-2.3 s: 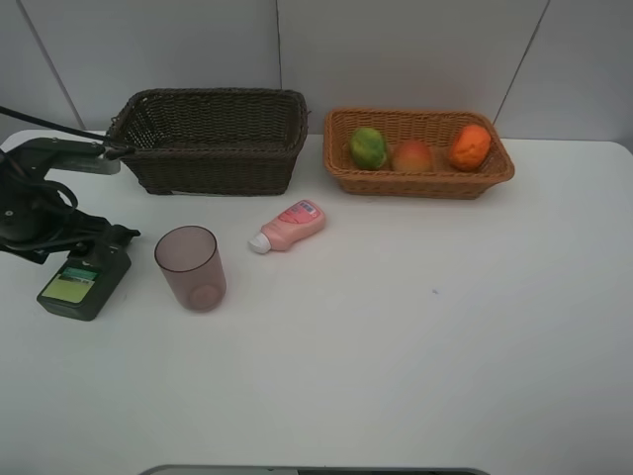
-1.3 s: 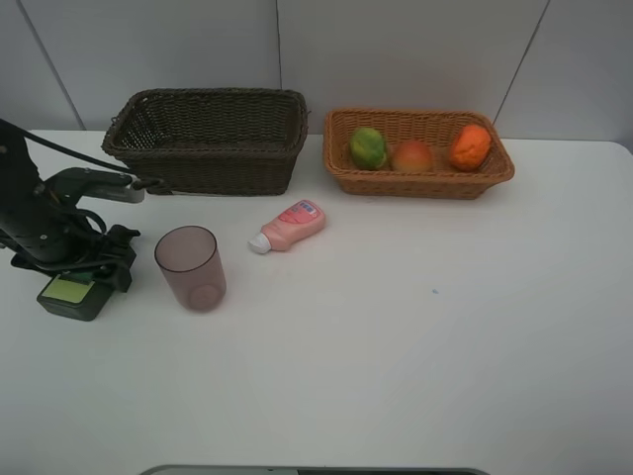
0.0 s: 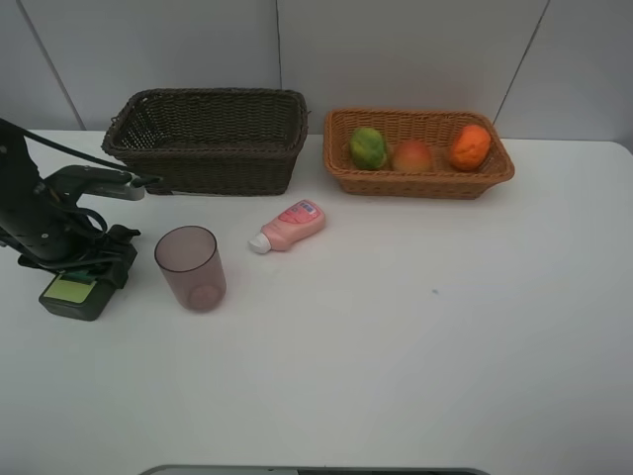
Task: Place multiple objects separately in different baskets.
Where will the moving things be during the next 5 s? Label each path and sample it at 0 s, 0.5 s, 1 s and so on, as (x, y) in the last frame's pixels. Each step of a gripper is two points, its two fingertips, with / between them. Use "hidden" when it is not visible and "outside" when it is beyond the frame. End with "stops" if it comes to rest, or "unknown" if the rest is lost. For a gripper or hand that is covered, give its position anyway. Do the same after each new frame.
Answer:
dark bottle with green label: (88, 274) (86, 272) (79, 147) (141, 115) (178, 117) (210, 126) (224, 131) (239, 137) (245, 141) stops
black robot gripper: (120, 285)/(71, 275) (118, 283)/(69, 273) (112, 165)/(68, 141) (155, 136)/(138, 109) (186, 136)/(175, 111) (214, 145)/(205, 120) (226, 148)/(219, 125) (229, 142)/(219, 118) (234, 120)/(213, 103) (278, 144)/(229, 121) (319, 176)/(270, 152)

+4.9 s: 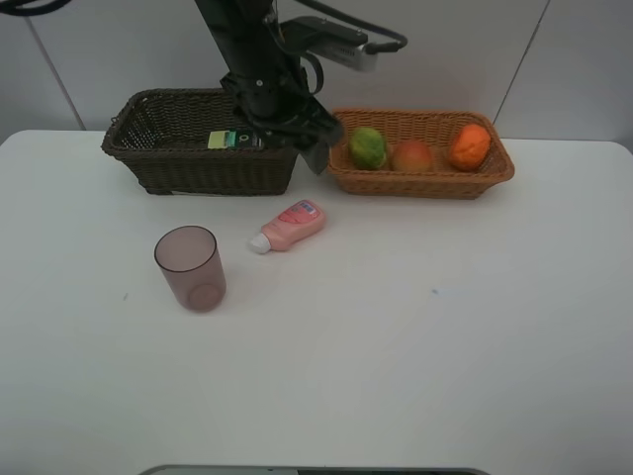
pink bottle with white cap: (290, 226) (290, 226) (290, 226) (290, 226) (290, 226) (290, 226) (290, 226) (290, 226) (285, 209) (255, 164) (216, 127)
black robot gripper: (319, 172)/(269, 147) (317, 198)/(276, 173) (317, 220)/(282, 194) (316, 232)/(283, 206) (315, 240)/(283, 213) (312, 241)/(286, 217) (310, 238)/(288, 217) (310, 238)/(288, 217) (308, 222)/(285, 200) (283, 178)/(260, 154) (241, 138)/(221, 117)

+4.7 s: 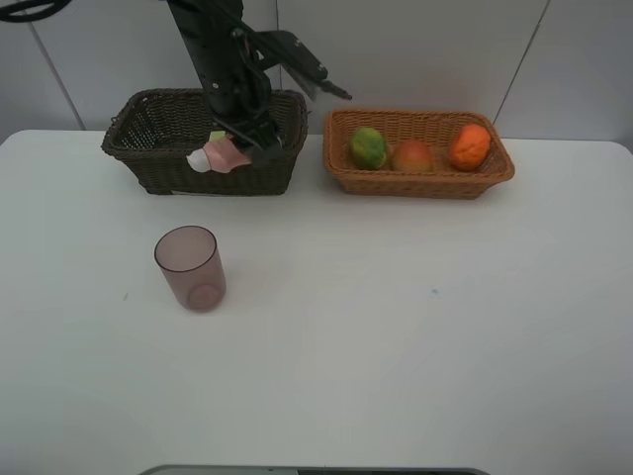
pink bottle with white cap: (230, 151) (205, 109) (201, 111) (200, 124) (187, 142) (182, 142) stops
black robot gripper: (257, 162)/(236, 140) (229, 119)/(210, 99) (224, 122)/(206, 101) (224, 136)/(207, 113) (227, 134)/(199, 110) (226, 127)/(190, 103) (222, 140)/(166, 115) (205, 176)/(151, 149) (188, 211)/(136, 183) (176, 241)/(126, 212) (185, 251)/(137, 222)

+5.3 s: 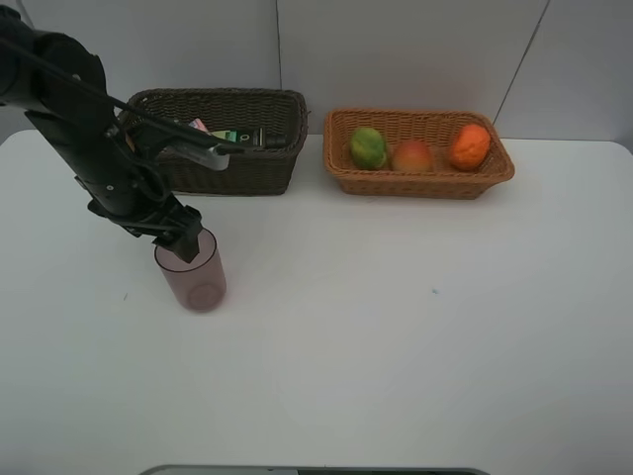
translucent mauve cup: (191, 268) (191, 268) (188, 264) (180, 260) (180, 260) (181, 240) (187, 181) (201, 101) (226, 105) (243, 112) (248, 124)
black robot gripper: (189, 261)/(145, 233) (197, 266)/(154, 242) (188, 272)/(163, 252) (179, 267)/(169, 258) (179, 267)/(169, 258) (179, 249)/(168, 241) (180, 190)/(166, 185) (186, 100)/(171, 101) (215, 108)/(202, 105) (234, 118)/(222, 114) (238, 132)/(226, 128)

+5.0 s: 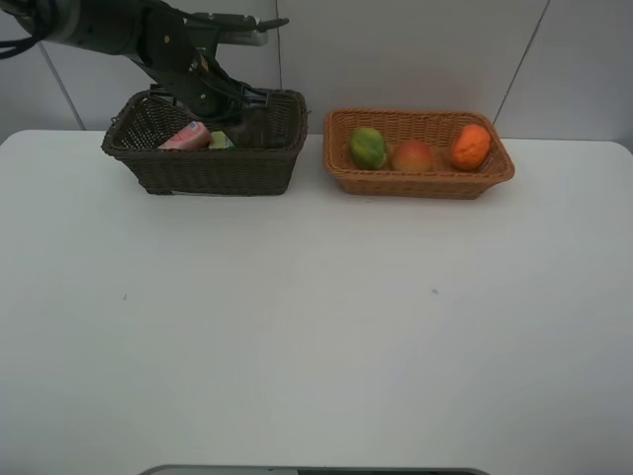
black robot gripper: (238, 132)/(226, 128) (247, 133)/(215, 126) (251, 110)/(196, 107) (231, 77)/(170, 73) (178, 70)/(113, 66) (97, 99)/(42, 93) (49, 117)/(0, 110) outside outside outside outside

